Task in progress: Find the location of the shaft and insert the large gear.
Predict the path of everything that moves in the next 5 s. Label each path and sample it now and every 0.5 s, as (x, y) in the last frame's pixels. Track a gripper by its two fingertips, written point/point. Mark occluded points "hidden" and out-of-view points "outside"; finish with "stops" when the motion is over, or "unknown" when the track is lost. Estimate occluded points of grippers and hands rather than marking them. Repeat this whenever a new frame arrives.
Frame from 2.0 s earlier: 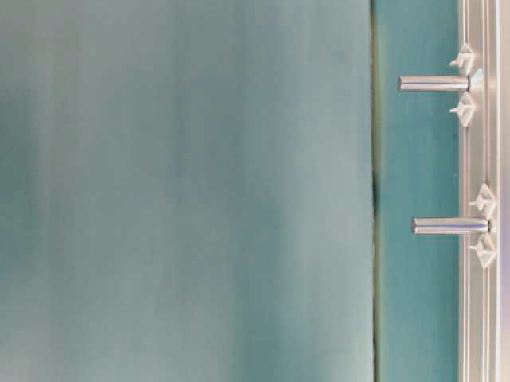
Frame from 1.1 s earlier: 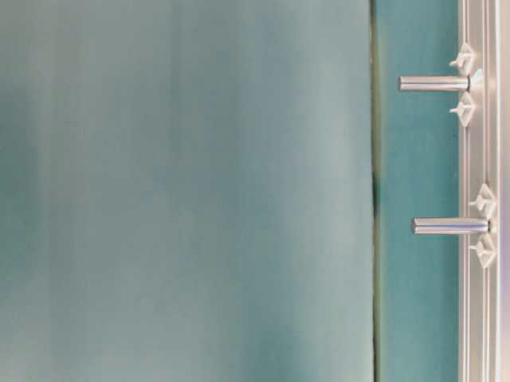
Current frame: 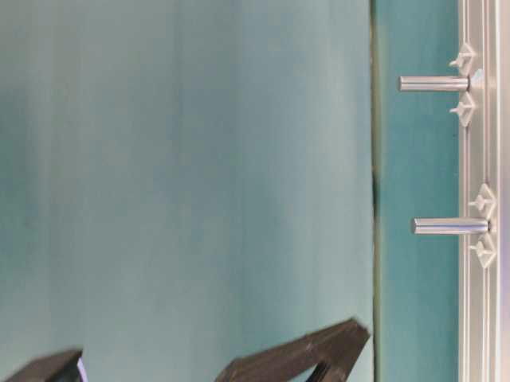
robot's left gripper: (338, 332)/(338, 335) (396, 295)/(398, 297) (466, 288)/(470, 291) outside outside outside (508, 255)/outside outside outside outside outside

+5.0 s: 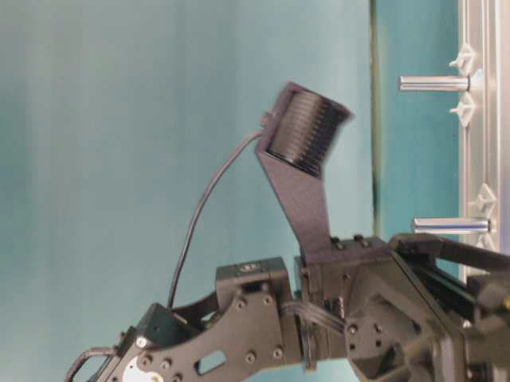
large blue gear: hidden hidden hidden hidden hidden hidden hidden hidden (320, 203) (329, 172) (338, 141)
robot's left gripper: outside outside outside outside outside outside (437, 241)/(493, 276) (331, 213)/(360, 239) (278, 187)/(294, 202) (281, 153)/(300, 164) (291, 128)/(312, 138)

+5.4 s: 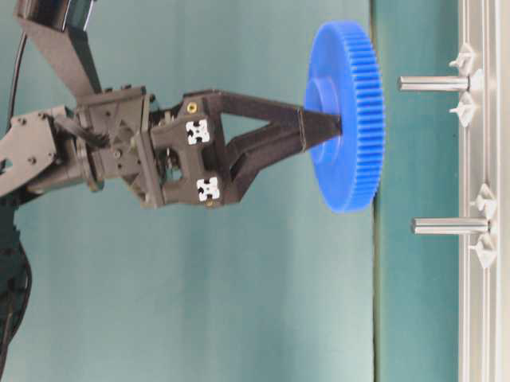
large blue gear: (346, 116) (364, 95) (380, 79) (392, 73) (398, 78) (398, 82) (398, 82) (398, 81) (398, 81) (399, 81) (407, 81)
robot's left gripper: (300, 104)/(323, 112) (321, 85)/(347, 93) (342, 75)/(371, 83) (347, 68)/(375, 74) (355, 75)/(383, 79) (353, 84)/(380, 88) (354, 84)/(381, 87) (354, 84)/(381, 87) (354, 83)/(381, 86) (348, 79)/(381, 81) (334, 76)/(364, 75)

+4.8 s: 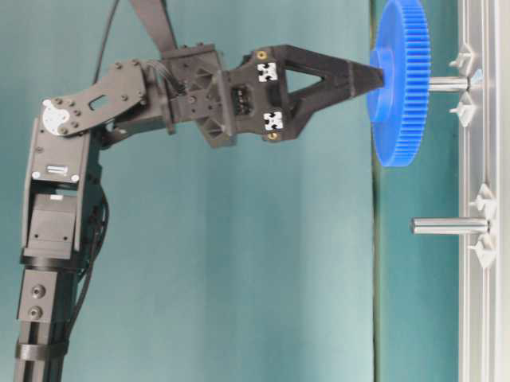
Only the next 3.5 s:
large blue gear: (400, 81) (418, 81) (435, 81) (453, 81) stops
robot's left gripper: (338, 75)/(369, 75) (335, 74)/(365, 74) (335, 73)/(366, 73) (319, 74)/(346, 70) (287, 73)/(308, 63) (280, 67)/(299, 53) (284, 78)/(303, 65) (285, 79)/(303, 66)

